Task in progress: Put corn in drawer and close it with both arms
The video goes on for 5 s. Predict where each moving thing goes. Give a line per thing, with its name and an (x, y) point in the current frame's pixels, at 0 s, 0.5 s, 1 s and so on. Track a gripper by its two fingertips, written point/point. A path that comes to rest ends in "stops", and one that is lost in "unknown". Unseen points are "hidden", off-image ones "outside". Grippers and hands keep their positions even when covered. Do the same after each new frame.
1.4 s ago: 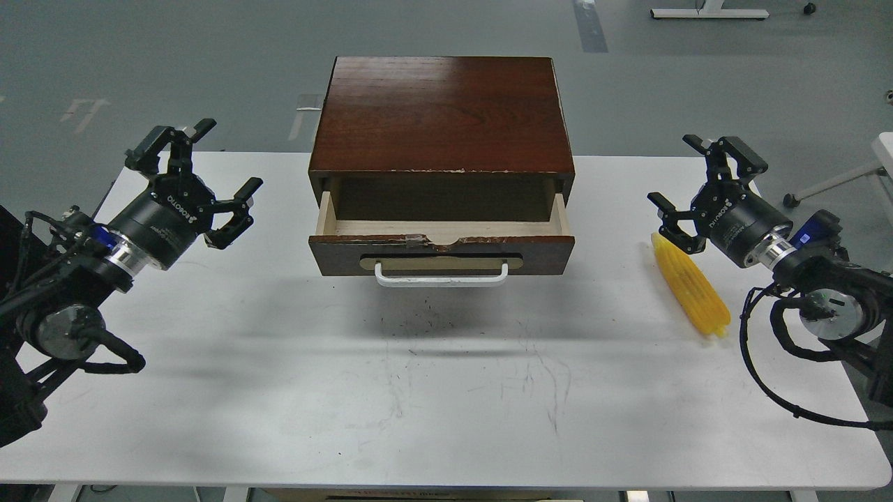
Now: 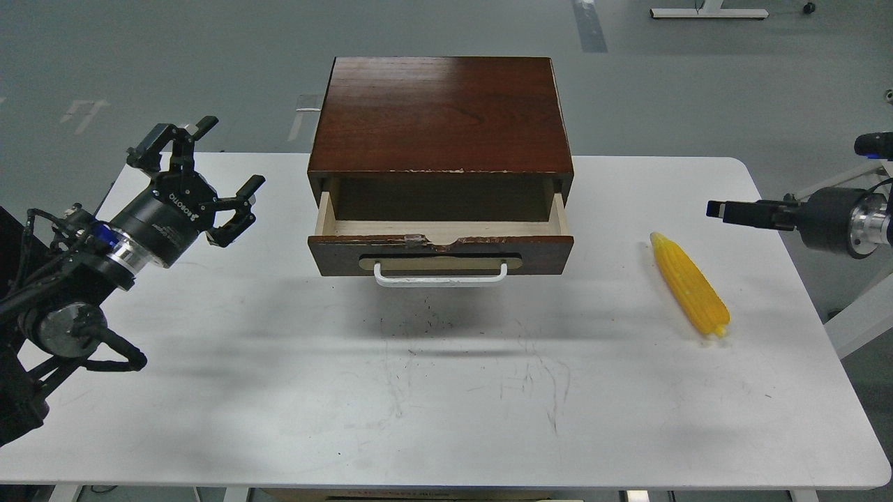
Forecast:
yellow corn cob: (691, 284) (691, 284) (691, 284) (652, 234) (544, 96) (444, 100) (435, 160) (434, 200) (461, 212) (464, 218) (462, 219)
robot's left gripper: (205, 114)/(253, 167) (205, 115)/(253, 168) (205, 115)/(253, 168) (205, 113)/(253, 166) (195, 106)/(244, 160) (177, 102)/(226, 157) (173, 101)/(223, 156) (176, 104)/(226, 159) (176, 103)/(226, 159) (171, 99)/(221, 154) outside/(193, 68)
robot's right gripper: (711, 208)/(754, 211) (680, 272)/(724, 266) (687, 289)/(709, 285) (689, 220)/(698, 218) (586, 35)/(595, 29) (445, 138)/(449, 126) (455, 198)/(457, 181) (462, 224)/(468, 173) (435, 143)/(461, 84) outside/(641, 17) (711, 132)/(685, 183)

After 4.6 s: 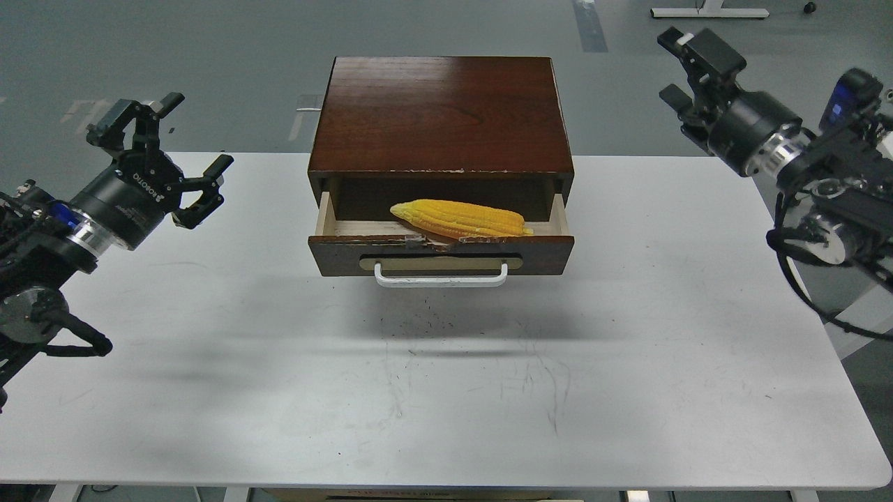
yellow corn cob: (462, 219) (462, 219) (462, 219) (462, 219) (462, 219) (462, 217) (458, 197) hidden hidden hidden hidden
wooden drawer with white handle: (441, 233) (441, 233) (441, 233) (441, 233) (441, 233) (441, 232) (438, 212) (440, 192) stops
robot's left gripper: (169, 94)/(220, 149) outside/(222, 31) (490, 234)/(465, 203) (486, 346)/(486, 346) (461, 305)/(461, 305) (445, 284)/(445, 284) (435, 250)/(435, 250) (424, 220)/(424, 220) (432, 228)/(432, 228) (325, 59)/(356, 122) (176, 133)/(224, 185)
robot's right gripper: (661, 25)/(664, 75) (710, 147)/(685, 197) (705, 158)/(681, 207) (705, 169)/(682, 218) (703, 172)/(681, 220) (702, 178)/(681, 226) (702, 181)/(681, 230) (703, 188)/(682, 236) (703, 190)/(682, 238) (703, 187)/(681, 235) (691, 184)/(668, 232)

